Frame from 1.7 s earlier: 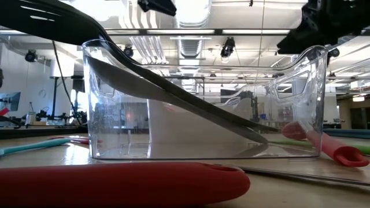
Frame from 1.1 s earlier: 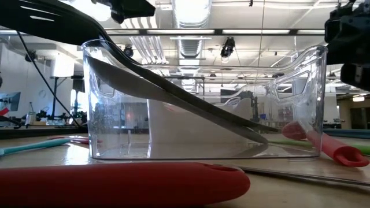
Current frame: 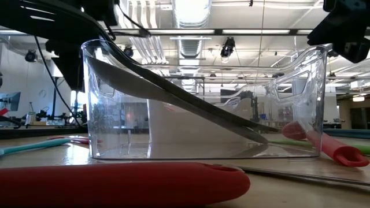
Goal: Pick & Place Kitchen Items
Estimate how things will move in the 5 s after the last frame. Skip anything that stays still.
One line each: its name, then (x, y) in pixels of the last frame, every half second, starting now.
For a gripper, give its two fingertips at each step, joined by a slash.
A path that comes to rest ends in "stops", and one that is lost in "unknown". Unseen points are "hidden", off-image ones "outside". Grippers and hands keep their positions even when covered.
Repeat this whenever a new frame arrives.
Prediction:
small red spatula: (75, 139) (75, 139) (75, 139) (75, 139) (75, 139) (75, 139) (77, 139) (78, 139) (80, 139) (86, 138) (91, 136)
robot's left gripper: (80, 86)/(76, 88) (72, 108)/(65, 109) (68, 122)/(59, 122) (69, 131)/(64, 131) (62, 137)/(58, 139) (67, 130)/(56, 134) (70, 132)/(57, 136) (72, 132)/(60, 135) (79, 130)/(69, 135) (75, 139)/(61, 142) (71, 141)/(61, 143)
robot's right gripper: (308, 41)/(308, 44) (308, 39)/(308, 42) (304, 38)/(304, 42) (303, 39)/(303, 42) (305, 40)/(305, 43) (305, 38)/(305, 41) (304, 37)/(304, 40) (304, 35)/(304, 38) stops

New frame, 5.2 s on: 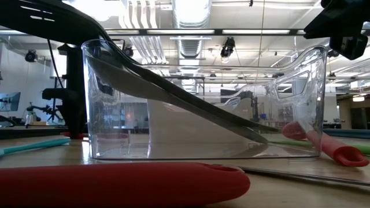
small red spatula: (93, 136) (94, 137) (94, 137) (93, 135) (92, 134) (93, 124) (96, 109) (124, 67) (160, 23) (196, 11) (220, 10)
robot's left gripper: (69, 141)/(66, 142) (71, 137)/(70, 137) (74, 137)/(67, 137) (72, 134)/(67, 137) (64, 144)/(62, 146) (64, 142)/(63, 142) (79, 115)/(79, 115) (113, 78)/(114, 78) (166, 23)/(166, 22) (202, 14)/(201, 12) (228, 11)/(227, 9)
robot's right gripper: (304, 33)/(304, 37) (306, 33)/(306, 37) (306, 33)/(306, 37) (306, 34)/(306, 37) (306, 34)/(306, 37) (307, 34)/(306, 37) (307, 33)/(307, 37) (302, 34)/(302, 37) (280, 18)/(280, 20) (257, 4)/(258, 11) outside

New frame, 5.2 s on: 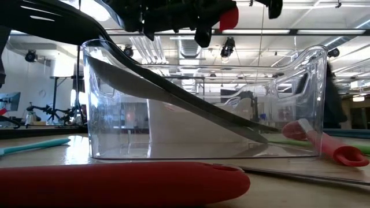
small red spatula: (228, 9) (226, 22) (225, 35) (223, 47) (212, 74) (202, 100) (197, 112) (197, 118) stops
robot's left gripper: (232, 9)/(232, 7) (232, 8)/(231, 7) (218, 27)/(217, 17) (169, 17)/(172, 9) (155, 1)/outside outside outside outside (151, 5)/outside stops
robot's right gripper: outside outside outside (207, 37)/(207, 37) (189, 68)/(189, 68) (186, 95)/(186, 95) (184, 117)/(185, 117) (181, 90)/(184, 95) (222, 54)/(224, 62) (271, 47)/(274, 51) (272, 88)/(275, 89)

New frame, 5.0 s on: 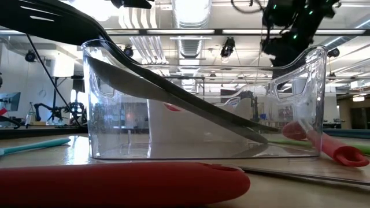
black solid serving spoon: (263, 133) (263, 133) (263, 133) (263, 133) (263, 133) (262, 114) (256, 70) (245, 39) (234, 12) (224, 13) (219, 8)
robot's left gripper: (151, 6)/(154, 0) (151, 6)/(154, 0) (149, 10)/(152, 4) (149, 10)/(152, 4) (149, 10)/(152, 4) (149, 10)/(152, 4) (149, 9)/(152, 3) (148, 11)/(152, 6) (154, 10)/(160, 3) (181, 8)/outside outside
robot's right gripper: (272, 88)/(275, 89) (267, 113)/(269, 113) (261, 128)/(262, 128) (269, 135)/(270, 135) (269, 135)/(270, 135) (263, 121)/(264, 121) (258, 79)/(260, 80) (245, 25)/(245, 27) (224, 5)/(224, 7) (216, 19)/(219, 18) (211, 17)/(214, 16)

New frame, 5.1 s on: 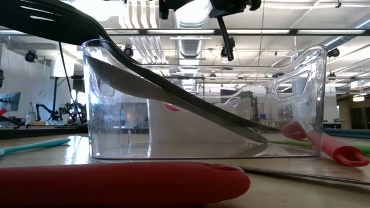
black solid serving spoon: (217, 7) (217, 8) (212, 7) (205, 4) (204, 2) (199, 2) (203, 1) (203, 1) (199, 1) (209, 1) (229, 1)
robot's right gripper: (210, 17)/(213, 17) (209, 16)/(212, 16) (210, 17)/(212, 17) outside outside outside outside outside outside outside outside

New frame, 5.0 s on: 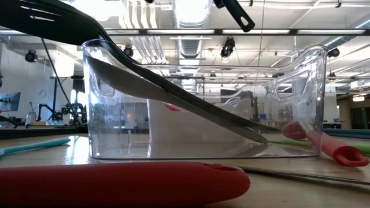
black solid serving spoon: (229, 1) (209, 2) (183, 10) (162, 31) (163, 47) (163, 48) (157, 51) (131, 69) (131, 72) (133, 76) (133, 76)
clear plastic bin: (205, 106) (205, 106) (205, 106) (206, 106) (210, 106) (212, 106) (215, 106) (212, 106) stops
black slotted spoon: (119, 55) (119, 55) (119, 55) (121, 56) (129, 58) (131, 59) (133, 60) (129, 60) stops
gray spreader spatula: (168, 97) (168, 97) (168, 97) (169, 97) (173, 97) (175, 97) (176, 98) (173, 99) stops
coral silicone spoon: (325, 144) (325, 144) (325, 144) (326, 144) (329, 143) stops
robot's left gripper: outside outside outside outside outside outside outside outside outside outside (126, 2)/outside
robot's right gripper: outside outside/(202, 4) (199, 39)/(195, 43) (198, 84)/(193, 86) (215, 100)/(210, 101) (214, 100)/(209, 102) (218, 95)/(212, 97) (208, 116)/(203, 117) (209, 91)/(194, 99) (219, 23)/(206, 41) outside/(238, 5)

